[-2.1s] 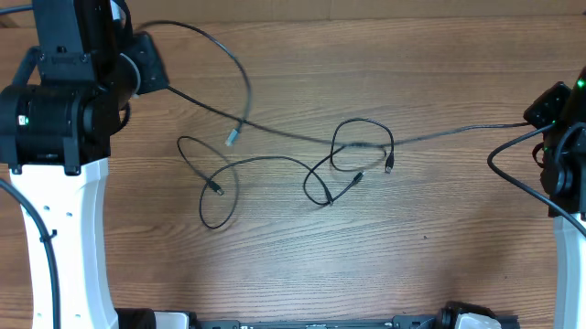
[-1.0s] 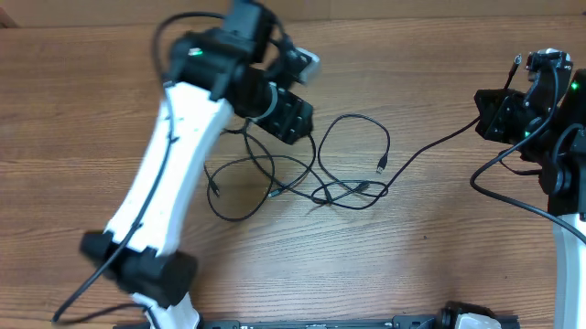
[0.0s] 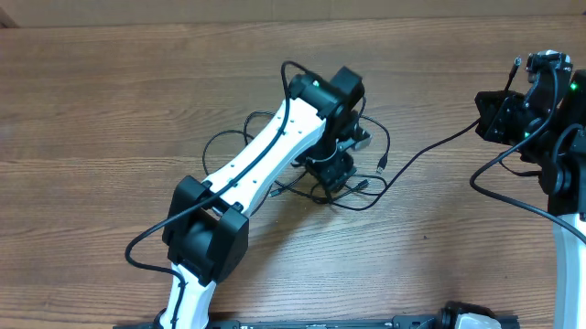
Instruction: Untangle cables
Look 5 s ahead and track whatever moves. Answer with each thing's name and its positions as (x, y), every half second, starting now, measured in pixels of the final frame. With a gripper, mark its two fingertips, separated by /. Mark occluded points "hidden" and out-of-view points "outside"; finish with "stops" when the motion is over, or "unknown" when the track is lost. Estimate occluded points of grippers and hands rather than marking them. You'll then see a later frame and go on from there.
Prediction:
long black cable with silver plugs: (366, 159) (378, 146) (395, 141) (391, 149) (387, 157) (389, 159) (401, 154) (401, 154) (401, 154) (411, 152) (423, 150)
short black USB cable: (352, 164) (322, 127) (283, 89) (253, 93) (224, 97) (206, 99) (206, 101) (206, 101) (206, 101) (208, 121) (210, 146)
robot's left gripper: (318, 172)/(339, 190) (298, 146)/(298, 146) (172, 70)/(172, 70) (195, 78)/(196, 78) (200, 79)/(201, 79) (200, 79)/(201, 79) (200, 81)/(200, 82) (200, 82)/(200, 82) (200, 83)/(200, 83) (200, 105)/(201, 105) (206, 137)/(206, 137)
robot's right gripper: (479, 98)/(479, 98) (487, 100)/(487, 100) outside (538, 102)/(562, 115) (420, 138)/(439, 147) (363, 153)/(389, 164) (338, 163)/(362, 177) (345, 169)/(361, 184) (347, 166)/(358, 178) (358, 178)/(358, 178) (465, 131)/(465, 131)

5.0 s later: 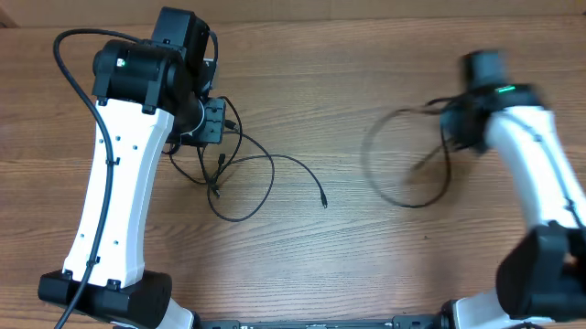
long black cable with silver plugs: (423, 150) (532, 153) (553, 155) stops
short black USB cable: (210, 146) (210, 142) (258, 124) (321, 121) (330, 139) (336, 150) stops
robot's left gripper: (206, 137)/(206, 137) (208, 131)/(209, 131) (254, 111)/(254, 111) (319, 97)/(328, 102) (253, 111)/(280, 118) (196, 148)/(225, 148) (175, 167)/(208, 165) stops
robot's right gripper: (465, 131)/(465, 131) outside (584, 97)/outside (513, 91)/(547, 115) (448, 99)/(488, 115) (377, 138)/(415, 142) (318, 158)/(354, 150) (325, 174)/(349, 164) (325, 177)/(347, 161) (327, 179)/(349, 160) (322, 177)/(347, 153)

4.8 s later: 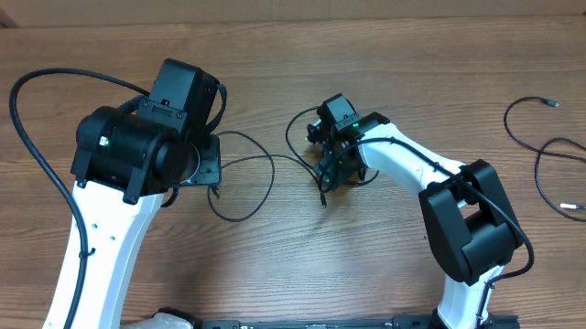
short black USB cable: (333, 149) (333, 149) (339, 149) (343, 153) (356, 154) (396, 136) (523, 121) (564, 130) stops
robot's left gripper: (174, 167)/(209, 165) (175, 168)/(210, 165) (175, 168)/(210, 165) (175, 167)/(210, 165) (175, 166)/(211, 163) (175, 165)/(211, 162) (176, 164)/(212, 161) (177, 160)/(213, 158) (175, 149)/(215, 144) (205, 161)/(241, 162) (194, 224)/(228, 226)
robot's right gripper: (325, 177)/(350, 155) (319, 183)/(343, 159) (331, 180)/(337, 174) (331, 184)/(339, 176) (344, 163)/(346, 162) (457, 98)/(457, 98) outside outside (453, 77)/(483, 88) (402, 98)/(441, 102) (410, 144)/(457, 155)

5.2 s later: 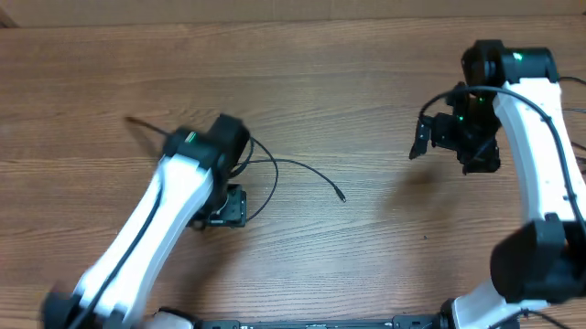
thin black cable with small plugs: (260, 177) (260, 177) (260, 177) (262, 177) (264, 176) (279, 175) (314, 174) (344, 168) (339, 162) (335, 159) (335, 159)
robot's left gripper: (196, 223)/(233, 223) (200, 200)/(245, 193) (193, 198)/(229, 186) (201, 201)/(232, 194) (213, 198)/(220, 197) (227, 175)/(227, 175) (321, 140)/(321, 140) (329, 127)/(356, 137) (238, 133)/(269, 134) (211, 135)/(244, 133) (210, 136)/(243, 134)
robot's right gripper: (414, 156)/(461, 169) (431, 146)/(480, 162) (434, 158)/(483, 175) (434, 160)/(483, 177) (434, 161)/(483, 178) (434, 161)/(483, 178) (434, 160)/(483, 177) (434, 157)/(483, 174) (400, 150)/(445, 162) (332, 169)/(372, 164) (325, 188)/(357, 177)

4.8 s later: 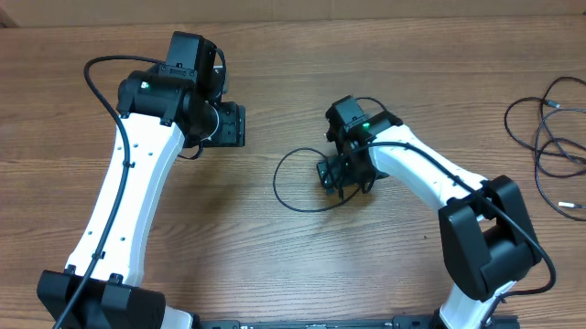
thin black cable with small plugs: (335, 159) (335, 159) (358, 152) (380, 146) (442, 144) (504, 143) stops
robot's left gripper: (211, 136)/(243, 134) (209, 137)/(243, 135) (209, 137)/(243, 135) (209, 140)/(242, 138) (209, 140)/(242, 138) (208, 141)/(242, 139) (190, 150)/(240, 147) (164, 198)/(218, 191) (141, 219)/(197, 207) (135, 242)/(192, 231) (134, 244)/(191, 233)
robot's right gripper: (327, 186)/(363, 175) (326, 196)/(352, 186) (344, 192)/(345, 192) (409, 173)/(409, 173) outside outside (443, 112)/(485, 128) (390, 147)/(439, 150) (416, 169)/(469, 171) (428, 187)/(484, 188) (430, 187)/(485, 188)

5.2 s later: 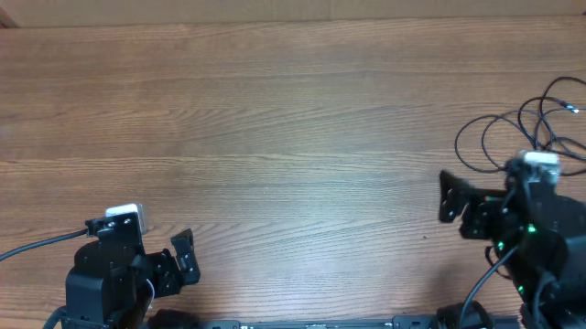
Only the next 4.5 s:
robot's left gripper: (134, 244)/(191, 233) (134, 244)/(191, 233) (135, 244)/(191, 233) (135, 244)/(191, 233) (135, 244)/(192, 233) (135, 244)/(191, 233) (135, 244)/(191, 233) (130, 236)/(186, 223) (153, 202)/(201, 196) (151, 182)/(202, 183)
robot's right gripper: (443, 175)/(501, 179) (500, 153)/(566, 163) (473, 166)/(531, 170) (444, 174)/(497, 171) (422, 184)/(471, 182) stops

